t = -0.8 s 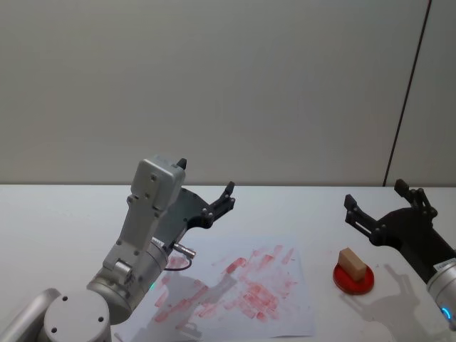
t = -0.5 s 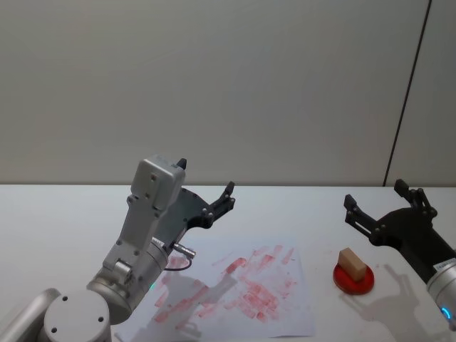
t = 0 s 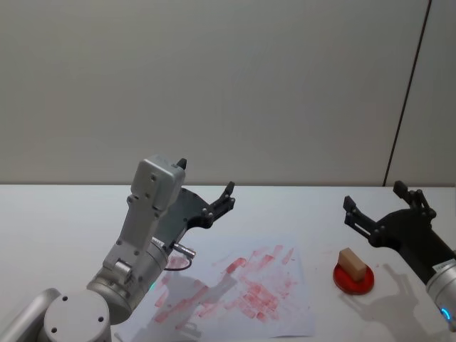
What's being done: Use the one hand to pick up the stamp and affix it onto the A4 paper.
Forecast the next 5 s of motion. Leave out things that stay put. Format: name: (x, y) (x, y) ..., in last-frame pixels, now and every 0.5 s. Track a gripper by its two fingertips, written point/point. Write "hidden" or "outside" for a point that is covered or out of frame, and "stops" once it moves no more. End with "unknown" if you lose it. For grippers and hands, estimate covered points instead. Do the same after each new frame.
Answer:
wooden block stamp: (352, 264) (352, 264) (352, 264) (352, 264) (352, 264) (352, 264) (344, 250) (316, 251) (293, 254) (286, 263) (285, 269)
right gripper: (347, 198)/(397, 183) (341, 222)/(386, 207) (338, 238)/(379, 222) (334, 253)/(371, 238) (334, 265)/(363, 252) (342, 264)/(357, 256) (337, 250)/(351, 242) (309, 250)/(322, 242) (286, 253)/(299, 245) (279, 263)/(292, 254) (278, 268)/(291, 260)

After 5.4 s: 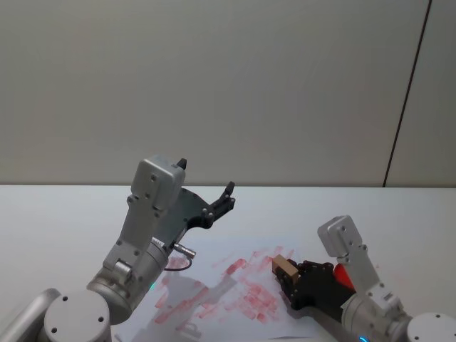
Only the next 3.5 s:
wooden block stamp: (285, 271) (286, 271) (303, 234) (329, 229) (344, 246) (351, 259) (353, 265) (353, 265)
right gripper: (278, 270)/(291, 261) (280, 271)/(292, 262) (296, 234)/(309, 227) (322, 229)/(335, 222) (337, 245)/(351, 238) (343, 258)/(357, 251) (343, 267)/(362, 255) (333, 251)/(368, 233)

